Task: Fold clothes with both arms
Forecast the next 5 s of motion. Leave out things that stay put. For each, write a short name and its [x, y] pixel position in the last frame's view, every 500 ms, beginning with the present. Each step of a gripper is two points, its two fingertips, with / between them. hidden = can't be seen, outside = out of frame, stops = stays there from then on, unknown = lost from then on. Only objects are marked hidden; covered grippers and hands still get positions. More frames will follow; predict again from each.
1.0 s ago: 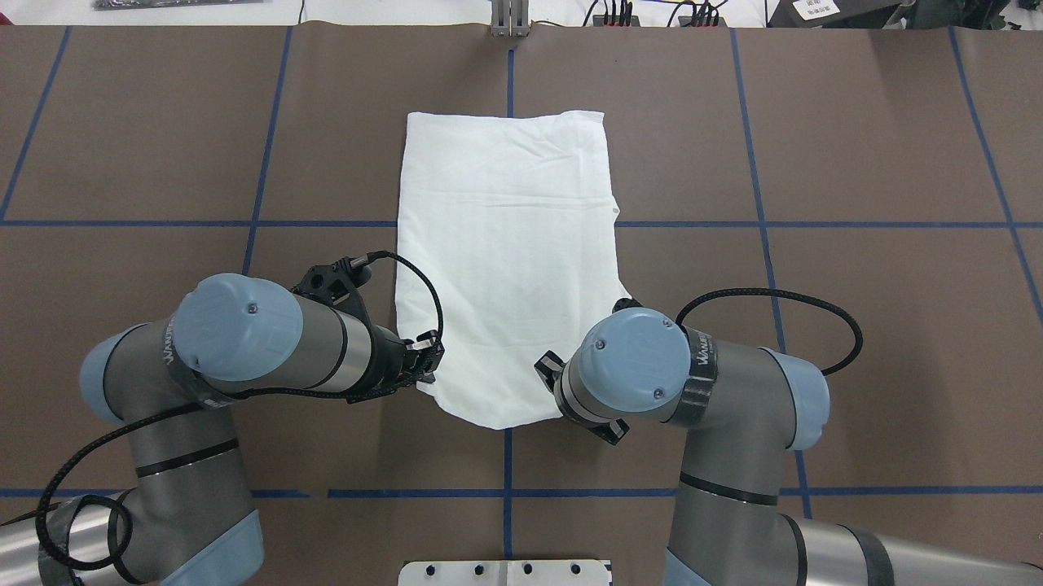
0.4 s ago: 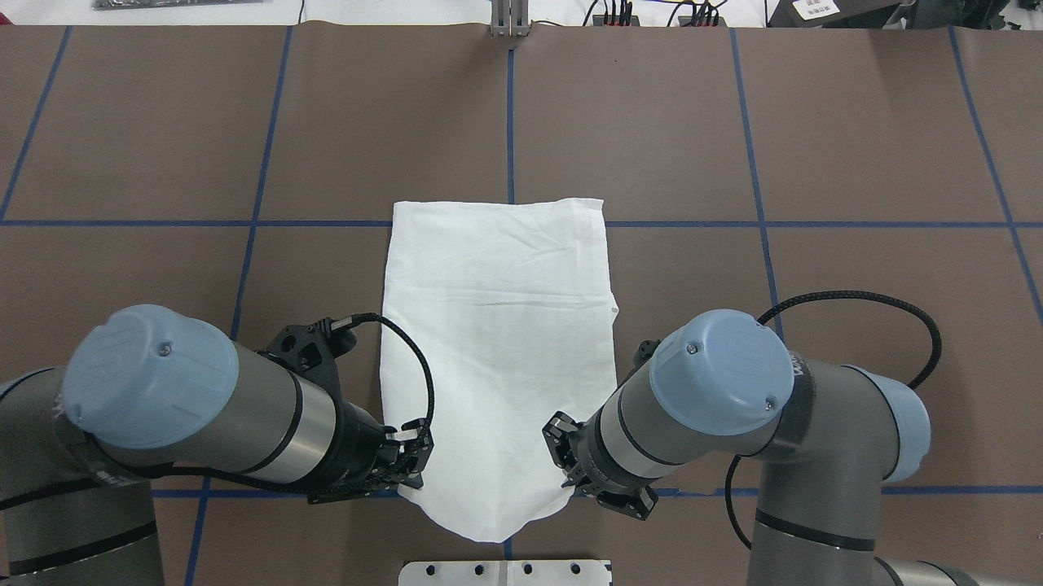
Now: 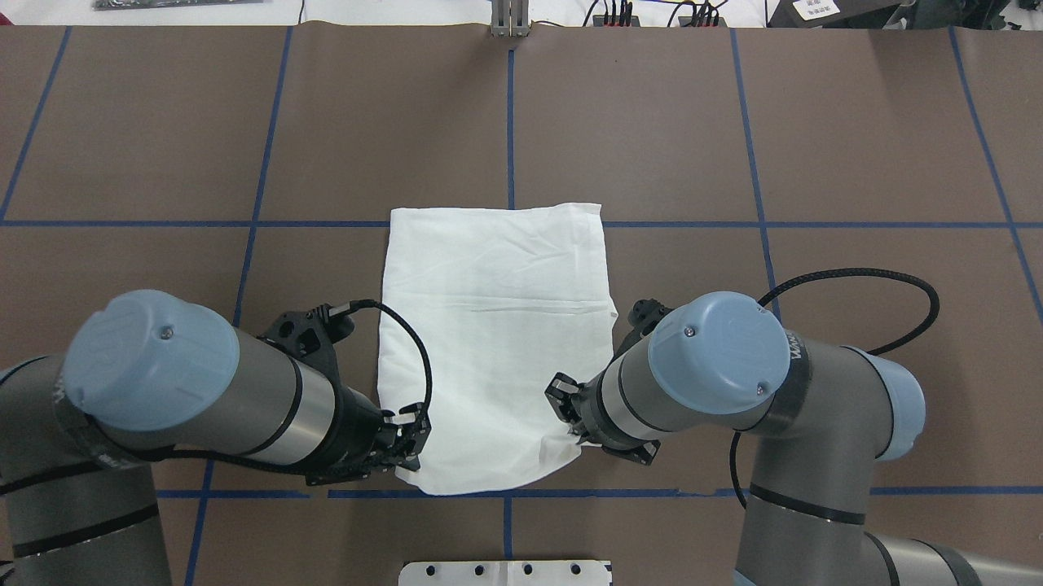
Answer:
white garment: [497, 347] [500, 310] [500, 301] [498, 295] [495, 289] [495, 281] [494, 277] [494, 269] stops
robot's left gripper: [411, 466]/[414, 465] [407, 356]/[410, 355] [408, 289]/[411, 287] [404, 245]/[406, 244] [407, 219]/[409, 218] [406, 202]/[409, 201] [404, 201]/[411, 196] [368, 194]/[408, 163] [280, 172]/[334, 148] [93, 112]/[160, 112] outside
robot's right gripper: [573, 438]/[576, 441] [586, 342]/[590, 343] [575, 294]/[578, 295] [560, 250]/[564, 251] [553, 226]/[556, 227] [554, 223]/[557, 224] [545, 218]/[568, 225] [534, 201]/[594, 221] [611, 164]/[675, 175] [829, 119]/[899, 104] [995, 129]/outside

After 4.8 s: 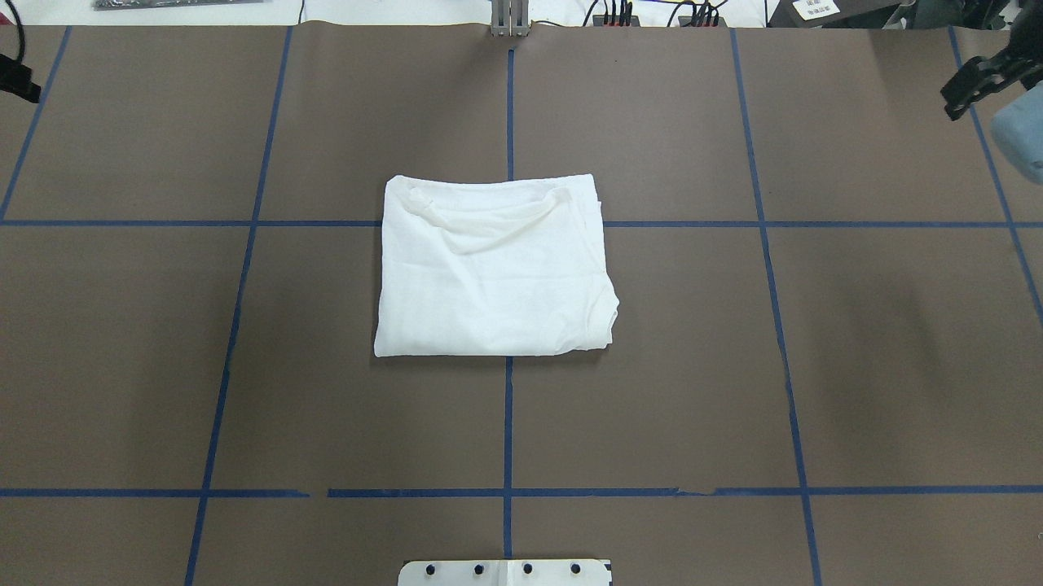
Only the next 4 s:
robot's left gripper: outside/[32, 96] outside outside outside outside stops
robot's right gripper: [952, 117]/[1021, 91] [1000, 160]/outside [1020, 158]/outside outside outside outside outside stops

